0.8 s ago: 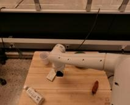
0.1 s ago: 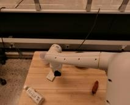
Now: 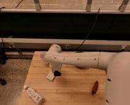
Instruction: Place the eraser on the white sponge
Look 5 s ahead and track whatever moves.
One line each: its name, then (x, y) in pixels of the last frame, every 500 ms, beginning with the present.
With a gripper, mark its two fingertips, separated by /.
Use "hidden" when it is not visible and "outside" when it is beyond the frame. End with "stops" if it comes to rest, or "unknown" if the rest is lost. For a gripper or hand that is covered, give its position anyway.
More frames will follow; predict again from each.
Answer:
black eraser: (57, 73) (56, 73) stops
white robot gripper: (54, 73)/(61, 73) (53, 73)/(60, 73) (52, 73)/(59, 74) (51, 74)/(58, 74) (51, 74)/(58, 74) (51, 74)/(58, 74) (51, 74)/(58, 74) stops

